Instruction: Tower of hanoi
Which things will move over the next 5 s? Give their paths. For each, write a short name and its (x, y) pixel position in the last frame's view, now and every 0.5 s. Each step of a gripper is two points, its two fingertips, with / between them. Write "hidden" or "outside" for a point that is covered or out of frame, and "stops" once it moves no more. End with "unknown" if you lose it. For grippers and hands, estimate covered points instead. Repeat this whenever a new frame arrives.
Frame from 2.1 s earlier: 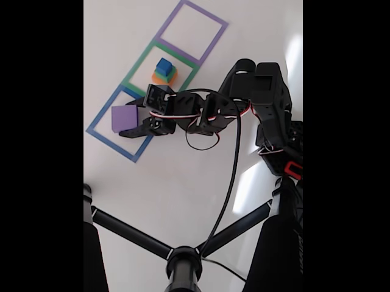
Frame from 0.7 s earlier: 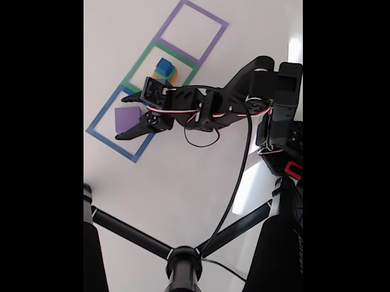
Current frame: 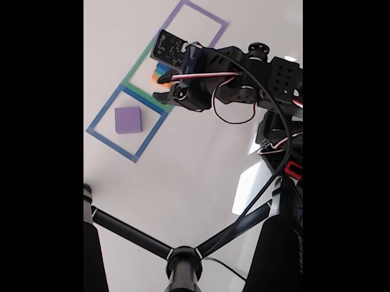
small blue cube: (164, 67) (164, 67) (164, 67) (164, 67) (164, 67) (164, 67) (164, 67) (164, 67) (164, 67) (163, 63) (162, 57)
black robot gripper: (158, 81)/(153, 95) (203, 46)/(198, 57) (209, 35)/(196, 53) (196, 37)/(173, 67) (181, 44)/(159, 77) (171, 50)/(150, 84) (168, 55)/(149, 87) (166, 58)/(150, 85) (166, 60)/(152, 78) (165, 56)/(153, 71) (164, 50)/(153, 65)

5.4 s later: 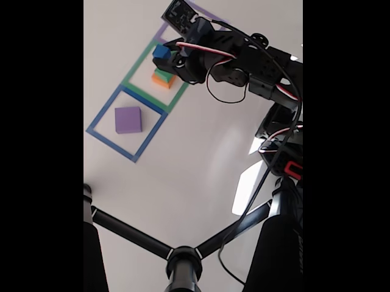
small blue cube: (161, 53) (168, 69) (175, 85) (154, 99) (133, 108) (126, 113) stops
black robot gripper: (163, 46)/(153, 60) (168, 62)/(160, 79) (173, 78)/(168, 97) (153, 90)/(148, 109) (132, 100)/(127, 117) (124, 105)/(119, 121) (123, 106)/(118, 121) (123, 105)/(119, 121) (124, 107)/(120, 123) (123, 108)/(119, 127) (118, 103)/(112, 132)

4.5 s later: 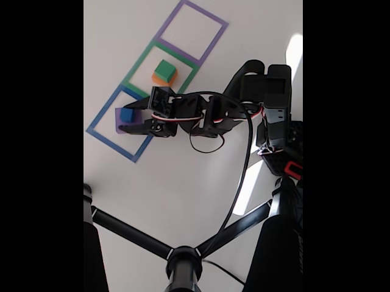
black robot gripper: (123, 108)/(119, 127) (118, 103)/(112, 132) (120, 77)/(113, 96) (169, 44)/(165, 54) (201, 28)/(189, 44) (203, 25)/(181, 51) (182, 35)/(157, 66) (176, 44)/(153, 77) (177, 50)/(155, 83) (173, 53)/(153, 85) (169, 57)/(151, 87)

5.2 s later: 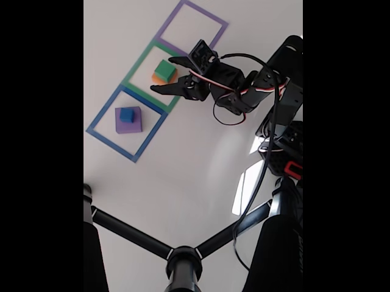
green cube: (165, 71) (165, 71) (165, 68) (167, 55) (168, 43) (197, 15) (226, 7) (221, 13) (209, 21) (202, 29) (195, 30)
black robot gripper: (168, 60)/(151, 88) (169, 62)/(154, 84) (169, 60)/(157, 75) (172, 47)/(158, 64) (174, 35)/(159, 52) (203, 10)/(188, 25) (232, 3)/(217, 17) (227, 8)/(211, 20) (216, 17)/(198, 27) (209, 25)/(192, 34) (201, 25)/(185, 34)

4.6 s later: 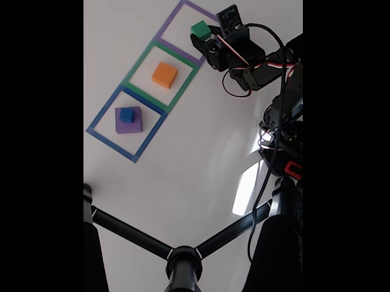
green cube: (200, 31) (193, 30) (193, 31) (193, 32) (193, 32) (193, 32) hidden hidden hidden (193, 32) (193, 32)
black robot gripper: (207, 26)/(191, 35) (199, 25)/(183, 34) (199, 26)/(182, 36) (200, 23)/(178, 37) (206, 13)/(189, 23) (202, 35)/(195, 42) (187, 64)/(184, 73) (171, 80)/(168, 96) (156, 86)/(151, 114) (141, 93)/(134, 132) (133, 97)/(126, 137)

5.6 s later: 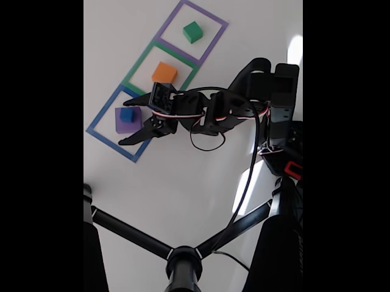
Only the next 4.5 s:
small blue cube: (127, 115) (127, 115) (127, 115) (127, 114) (127, 113) (124, 109) (141, 79) (181, 40) (215, 13) (213, 5)
black robot gripper: (124, 103)/(119, 143) (122, 104)/(117, 142) (123, 105)/(118, 135) (124, 105)/(119, 127) (124, 105)/(120, 120) (122, 101)/(117, 116) (141, 71)/(134, 88) (183, 35)/(174, 50) (219, 9)/(206, 22) (218, 1)/(205, 13)

